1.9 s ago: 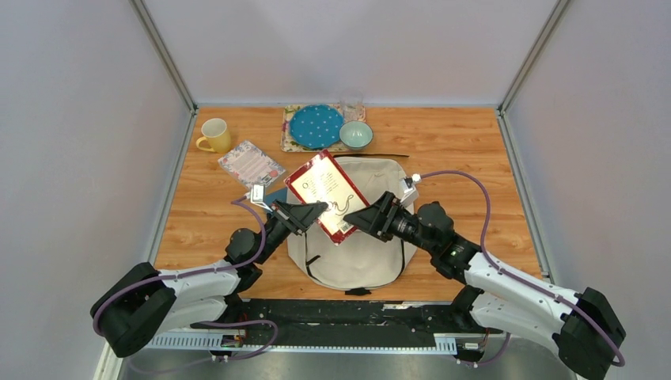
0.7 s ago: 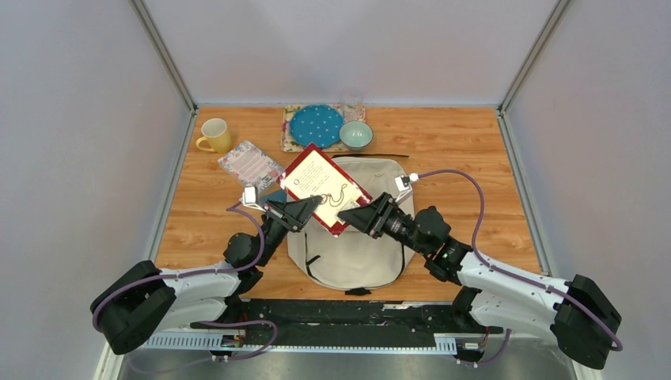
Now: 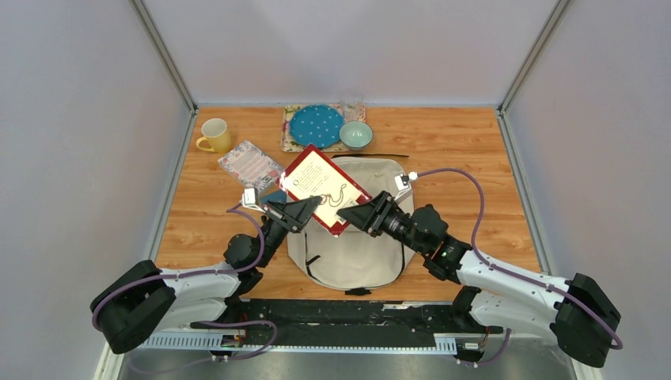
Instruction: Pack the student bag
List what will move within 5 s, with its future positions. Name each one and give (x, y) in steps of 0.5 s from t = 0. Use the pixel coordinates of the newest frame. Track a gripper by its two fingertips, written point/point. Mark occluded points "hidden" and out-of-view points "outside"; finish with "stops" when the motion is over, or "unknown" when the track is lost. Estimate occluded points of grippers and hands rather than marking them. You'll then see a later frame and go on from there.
red-bordered book: (325, 190) (359, 186) (394, 186) (432, 202) (432, 207) (433, 210) (444, 217) (454, 224) (459, 232) (446, 247) (425, 253)
robot's left gripper: (321, 197)/(321, 197) (325, 199)/(325, 198) (347, 212)/(358, 218) (348, 271)/(358, 294) (350, 267)/(358, 287) (356, 280)/(357, 281) (359, 277)/(359, 277) (364, 245)/(364, 245) (372, 226)/(372, 226) (369, 211)/(369, 211) (371, 211)/(371, 211)
robot's right gripper: (339, 209)/(343, 211) (342, 208)/(343, 208) (407, 205)/(408, 206) (436, 224)/(437, 226) (435, 228)/(436, 229) (436, 230)/(437, 232) (443, 238)/(444, 239) (456, 244)/(457, 245) (464, 249)/(466, 251) (457, 261)/(458, 263) (426, 272)/(427, 274)

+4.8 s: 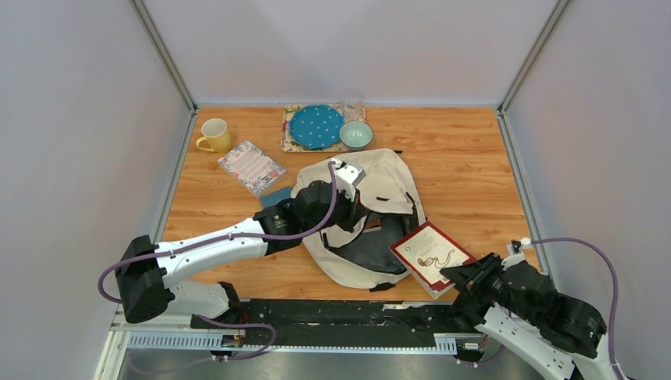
red-bordered book: (434, 258) (406, 244) (387, 235) (383, 230) hidden hidden hidden (363, 209) hidden hidden hidden
robot's right gripper: (443, 271)/(444, 273) (407, 256)/(408, 258) (393, 248)/(394, 250) (387, 247)/(388, 249) (384, 233)/(384, 235) (361, 219)/(363, 224) (356, 236)/(367, 250) (373, 248)/(374, 249) (365, 233)/(365, 233) (364, 225)/(365, 226) (399, 234)/(407, 239)

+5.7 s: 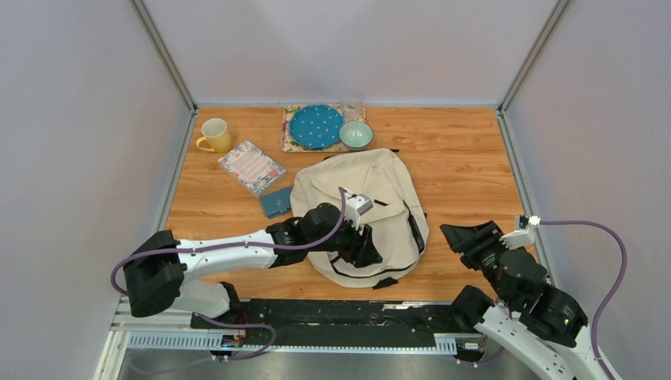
floral paperback book: (252, 167) (252, 167) (252, 167) (252, 167) (252, 167) (252, 167) (256, 166) (252, 173) (243, 187) (245, 200) (259, 212)
small blue wallet: (276, 203) hidden (276, 203) (276, 203) (276, 203) (276, 203) (276, 203) (276, 206) (278, 211) (280, 216) (283, 220)
robot's left gripper: (371, 249)/(382, 258) (329, 221)/(351, 232) (247, 200)/(273, 192) (247, 201)/(269, 189) (251, 198)/(270, 187) (250, 194)/(268, 182) (257, 189)/(260, 186) (257, 189)/(257, 189) (240, 205)/(240, 205) (233, 195)/(233, 195) (251, 187)/(251, 187)
robot's right gripper: (443, 226)/(451, 234) (416, 231)/(426, 237) (400, 233)/(411, 239) (406, 235)/(416, 240) (408, 236)/(419, 242) (408, 236)/(420, 243) (409, 237)/(421, 243) (409, 237)/(421, 244) (409, 237)/(421, 244) (403, 237)/(414, 243) (402, 237)/(413, 243)

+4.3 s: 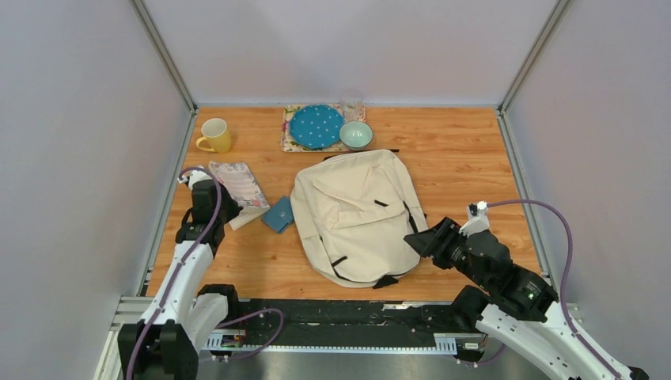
floral paperback book: (238, 194) (252, 207) (266, 215) (269, 224) (269, 230) (267, 229) stops
robot's left gripper: (234, 203)/(234, 203) (238, 190)/(238, 190) (262, 183)/(262, 183) (268, 205)/(268, 205) (267, 214)/(267, 214) (267, 217)/(267, 217) (268, 220)/(268, 220) (251, 236)/(265, 225) (236, 246)/(255, 233) (240, 249)/(258, 236) (244, 244)/(259, 232)
robot's right gripper: (406, 238)/(418, 244) (402, 238)/(413, 244) (400, 237)/(411, 244) (351, 244)/(362, 253) (297, 244)/(307, 256) (281, 242)/(290, 253) (273, 238)/(281, 248) (275, 239)/(283, 247) (276, 234)/(289, 242) (275, 237)/(287, 243) (274, 236)/(280, 238)

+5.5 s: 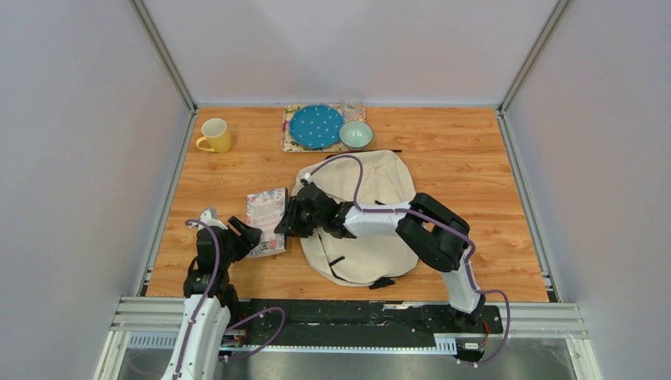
floral paperback book: (267, 223) (270, 222) (269, 222) (274, 221) (290, 218) (310, 214) (325, 210) (322, 215) (320, 217) (316, 222) (313, 219)
robot's left gripper: (247, 242)/(261, 231) (251, 238)/(263, 228) (256, 236)/(266, 227) (250, 239)/(266, 227) (270, 207)/(280, 204) (279, 198)/(280, 204) (290, 202)/(293, 207) (299, 204)/(303, 208) (302, 203)/(301, 209) (307, 207)/(302, 215) (305, 212)/(304, 213)
robot's right gripper: (275, 230)/(282, 232) (277, 234)/(286, 236) (279, 237)/(283, 237) (279, 235)/(284, 235) (320, 229)/(323, 229) (341, 230)/(345, 230) (340, 231)/(342, 231) (337, 236)/(339, 236) (336, 238)/(337, 238) (331, 243)/(332, 242) (334, 237)/(336, 236)

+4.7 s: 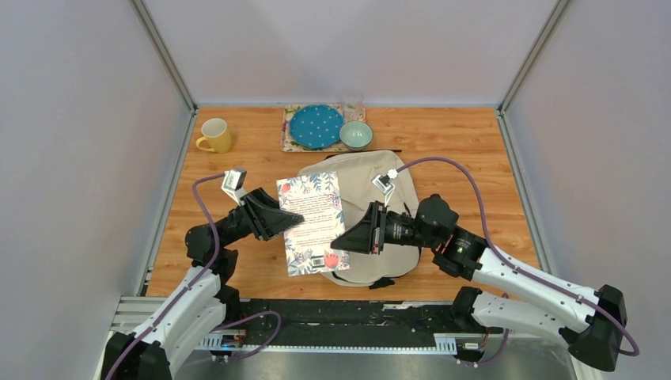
floral paperback book: (313, 224) (312, 215) (300, 205) (289, 196) (288, 194) (285, 192) (280, 189) (323, 195) (381, 205) (439, 215) (468, 222)
robot's left gripper: (306, 211)/(303, 215) (303, 208)/(303, 209) (287, 207)/(288, 206) (279, 195)/(279, 194) (278, 194)/(278, 193) (275, 191)/(274, 190) (272, 190)/(270, 189) (288, 208)/(291, 202) (311, 234)/(325, 236) (351, 240)/(369, 258) (365, 252)/(380, 275)
robot's right gripper: (332, 242)/(333, 241) (340, 227)/(349, 226) (357, 241)/(365, 245) (341, 234)/(349, 241) (325, 222)/(332, 228) (304, 214)/(312, 221) (295, 205)/(298, 208) (322, 213)/(325, 215) (406, 217)/(410, 219) (455, 235)/(459, 238) (468, 240)/(472, 243)

